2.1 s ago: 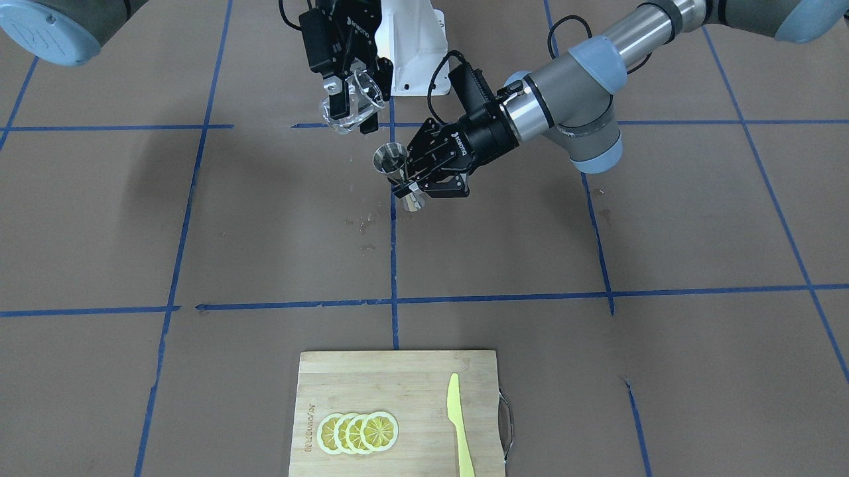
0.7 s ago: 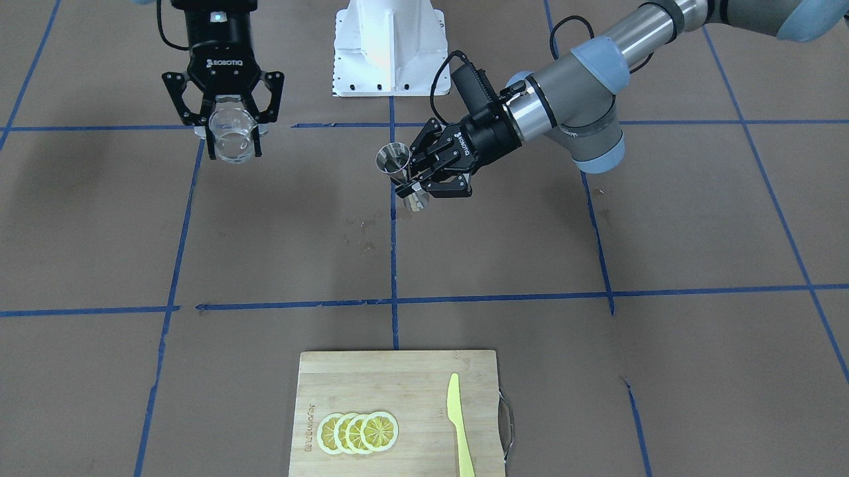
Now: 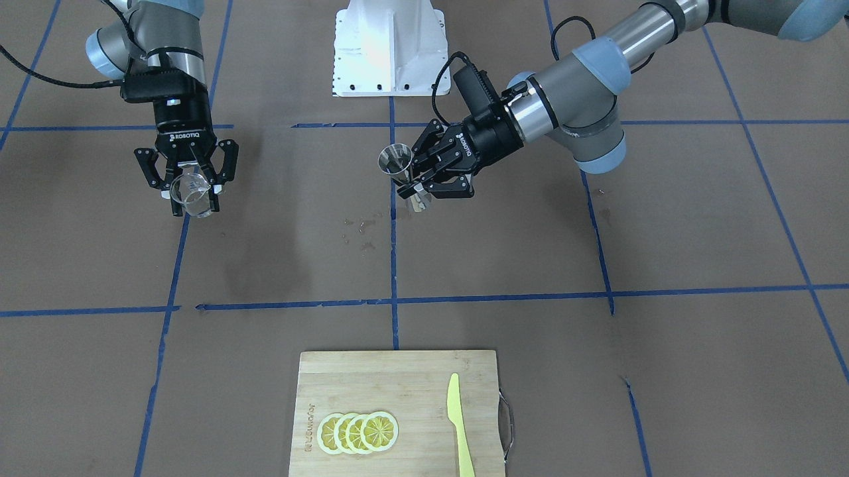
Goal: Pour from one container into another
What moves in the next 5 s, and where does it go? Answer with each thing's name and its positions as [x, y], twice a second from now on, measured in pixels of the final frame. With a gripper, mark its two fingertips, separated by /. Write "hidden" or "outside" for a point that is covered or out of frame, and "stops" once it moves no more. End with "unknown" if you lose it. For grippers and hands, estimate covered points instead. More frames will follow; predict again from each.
small clear glass cup: [194, 193] [179, 204] [165, 214] [155, 223] [161, 223] stops
robot's right gripper: [210, 213]/[178, 217] [182, 231]/[153, 234] [166, 239]/[137, 240] [168, 241]/[139, 242] [176, 239]/[149, 240] [179, 239]/[152, 240] [180, 238]/[153, 240] [184, 237]/[150, 238] [193, 231]/[143, 233] [196, 218]/[143, 223] [178, 225]/[120, 230]

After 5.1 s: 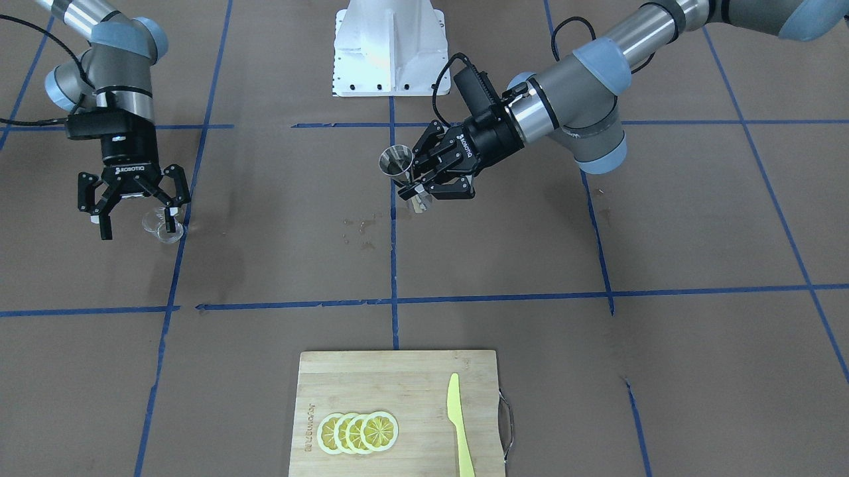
steel double-cone jigger: [406, 178] [406, 179] [407, 179] [422, 179] [488, 179] [554, 179] [639, 180] [726, 182] [725, 194] [724, 206] [715, 214]
robot's left gripper: [401, 196]/[397, 186] [401, 196]/[397, 186] [402, 197]/[398, 187] [404, 198]/[400, 188] [446, 204]/[441, 194] [533, 202]/[525, 193] [632, 189]/[621, 180] [721, 204]/[708, 197] [724, 218]/[711, 216] [727, 225]/[715, 227] [723, 231]/[712, 233]
robot's right gripper: [165, 235]/[106, 242] [68, 262]/[2, 274] outside outside outside outside stops

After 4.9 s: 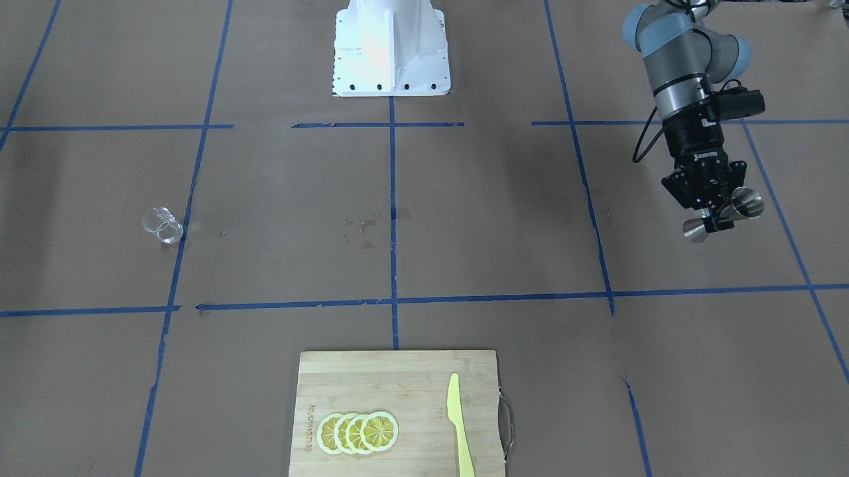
steel double-cone jigger: [723, 215] [694, 211] [666, 208] [637, 204] [628, 200] [621, 195] [617, 191] stops
robot's left gripper: [728, 230]/[717, 233] [702, 230]/[691, 232] [670, 229]/[660, 231] [641, 220]/[631, 221] [627, 211]/[617, 212] [620, 208]/[610, 209] [618, 207]/[609, 208] [624, 205]/[602, 207] [631, 201]/[596, 203] [640, 194]/[598, 195] [656, 181]/[612, 179]

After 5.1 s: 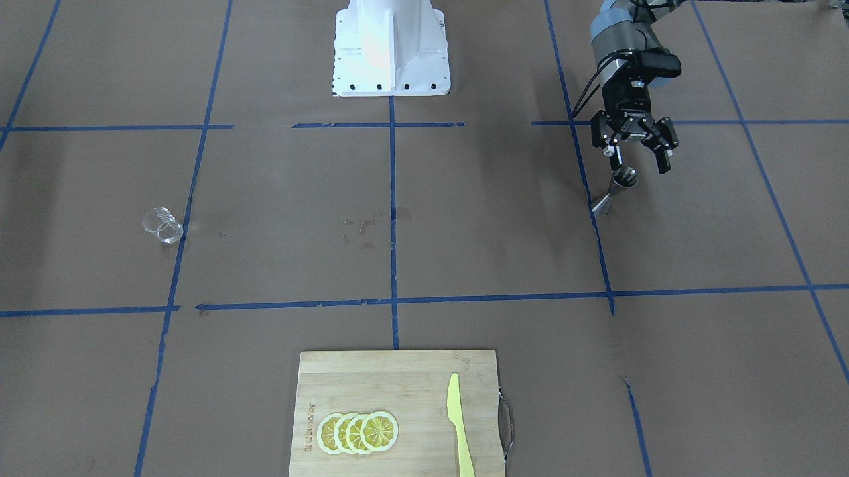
robot's left gripper: [663, 174]/[619, 171] [689, 149]/[637, 144] [674, 134]/[618, 125] [608, 129]/[545, 129] [586, 172]/[517, 171] [744, 269]/[658, 248] outside outside outside outside outside

